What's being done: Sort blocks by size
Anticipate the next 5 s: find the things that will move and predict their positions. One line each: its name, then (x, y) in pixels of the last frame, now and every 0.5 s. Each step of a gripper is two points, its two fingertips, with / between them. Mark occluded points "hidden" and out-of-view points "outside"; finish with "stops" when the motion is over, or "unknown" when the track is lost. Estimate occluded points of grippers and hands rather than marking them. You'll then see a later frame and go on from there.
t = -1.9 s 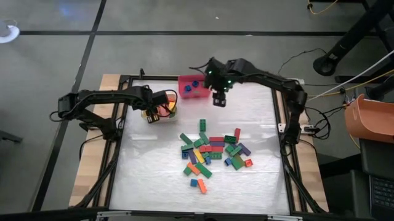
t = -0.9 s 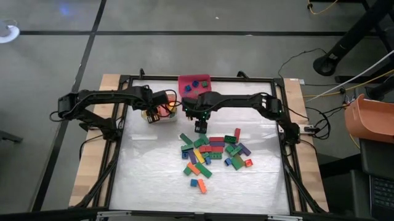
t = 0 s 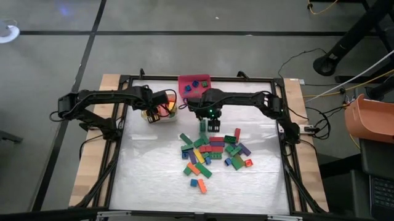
green studded brick: (203, 125) (203, 125) (203, 125) (203, 125) hidden hidden hidden hidden (183, 101) (176, 102) (169, 109)
robot's left gripper: (151, 101)/(153, 108) (151, 101)/(153, 108) (152, 100)/(154, 107) (152, 100)/(155, 107) (152, 100)/(155, 107) (152, 100)/(155, 107) (152, 100)/(155, 107) (153, 100)/(155, 107) (149, 95)/(153, 102) stops
robot's right gripper: (216, 124)/(216, 116) (230, 118)/(230, 109) (216, 118)/(221, 112) (204, 122)/(210, 117) (200, 123)/(207, 118) (199, 122)/(206, 118) (199, 127)/(206, 123) (198, 125)/(202, 121) (180, 107)/(183, 103) (175, 101)/(177, 95) (164, 107)/(166, 98)

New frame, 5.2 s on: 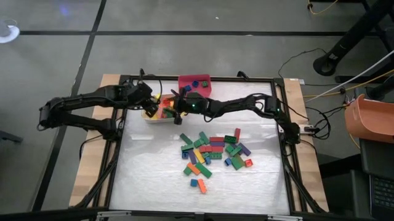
green rectangular block: (187, 147) (187, 147) (187, 147) (187, 147) (188, 147) (188, 138) (174, 111) (169, 106) stops
dark green studded brick: (230, 139) (230, 139) (230, 139) (230, 139) (230, 139) (230, 139) (230, 139) (230, 139) (230, 139) (227, 136) (211, 121)
robot's left gripper: (149, 97)/(154, 102) (171, 121)/(173, 128) (185, 139)/(186, 147) (188, 144)/(189, 151) (188, 146)/(189, 149) (192, 138)/(192, 140) (169, 106)/(170, 108) (160, 97)/(164, 102) stops
robot's right gripper: (165, 109)/(166, 99) (193, 101)/(191, 91) (219, 94)/(217, 84) (233, 93)/(231, 83) (239, 114)/(238, 104) (232, 137)/(229, 127) (230, 140)/(229, 130) (231, 141)/(230, 131) (232, 144)/(232, 135) (230, 142)/(230, 137) (212, 130)/(212, 124)

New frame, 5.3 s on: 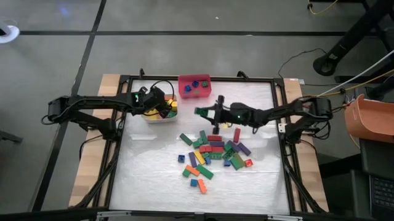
dark green studded brick: (201, 112) (184, 107) (167, 103) (166, 105) (166, 105) (166, 105) (166, 105) (166, 105) hidden (166, 105) (166, 105)
long green block: (186, 139) (186, 139) (186, 139) (186, 139) (186, 139) (186, 139) (186, 139) (187, 139) (184, 125) (171, 109) (165, 104)
robot's left gripper: (160, 97)/(165, 101) (162, 96)/(167, 100) (159, 95)/(163, 100) (160, 99)/(164, 104) (169, 115)/(172, 121) (187, 134)/(186, 140) (187, 136)/(186, 141) (186, 138)/(186, 141) (187, 127)/(186, 130) (160, 102)/(162, 106) (157, 98)/(160, 104)
robot's right gripper: (201, 115)/(202, 109) (180, 110)/(181, 104) (167, 104)/(167, 98) (168, 106)/(169, 98) (185, 103)/(183, 94) (209, 99)/(207, 90) (222, 104)/(219, 95) (227, 120)/(223, 111) (221, 134)/(218, 126) (216, 137)/(213, 129) (216, 141)/(213, 133)

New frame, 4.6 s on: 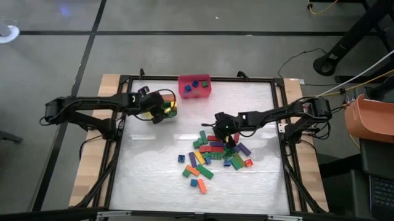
long green block: (167, 106) (165, 104) (165, 104) (165, 104) (165, 104) (164, 104) (164, 104) (164, 104) (162, 103) hidden (156, 101)
long red block: (214, 138) (214, 138) (212, 137) (209, 135) (207, 133) (205, 131) (204, 130) (204, 129) (195, 124) (176, 109) (164, 107)
robot's right gripper: (216, 138)/(213, 129) (215, 141)/(213, 133) (215, 140)/(213, 133) (202, 132)/(202, 131) (192, 119)/(192, 118) (202, 124)/(201, 122) (205, 133)/(202, 127) (205, 132)/(204, 127) (199, 128)/(198, 124) (176, 109)/(175, 104) (168, 106)/(167, 99)

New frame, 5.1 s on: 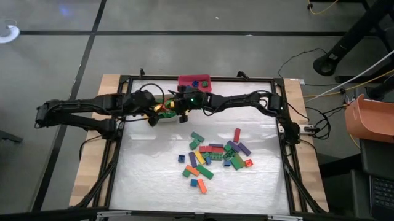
small blue brick: (181, 158) (181, 158) (181, 158) (181, 158) (181, 158) (182, 152) (189, 119) (191, 95) (189, 86) stops
long red block: (163, 107) (158, 109) (153, 111) (149, 113) stops
robot's left gripper: (158, 104)/(162, 109) (178, 134)/(177, 141) (183, 155)/(181, 161) (183, 156)/(182, 163) (183, 156)/(182, 163) (184, 155)/(183, 159) (195, 132)/(195, 136) (188, 83)/(189, 87) stops
robot's right gripper: (169, 107)/(169, 99) (198, 97)/(196, 89) (209, 94)/(207, 85) (210, 95)/(208, 87) (211, 95)/(209, 87) (218, 97)/(216, 88) (231, 109)/(230, 100) (232, 131)/(229, 123) (232, 130)/(234, 122) (237, 130)/(242, 125) (234, 134)/(241, 130)

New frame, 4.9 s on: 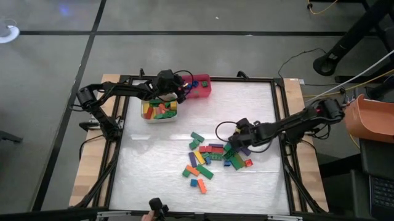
long red block: hidden hidden (224, 128) (209, 110) (182, 99) (169, 97) (164, 98) stops
robot's left gripper: (185, 81)/(188, 88) (185, 82)/(188, 88) (183, 82)/(186, 89) (170, 84)/(173, 91) (157, 97)/(161, 103) (156, 108)/(159, 114) (160, 115)/(163, 122) (176, 123)/(177, 130) (189, 132)/(189, 140) (194, 139)/(194, 147) (192, 139)/(194, 147)
robot's right gripper: (235, 133)/(242, 129) (233, 135)/(238, 132) (227, 128)/(230, 126) (205, 108)/(207, 105) (178, 99)/(179, 94) (164, 97)/(165, 92) (164, 100)/(166, 92) (189, 100)/(187, 92) (204, 102)/(202, 93) (213, 103)/(210, 94) (214, 104)/(211, 95)

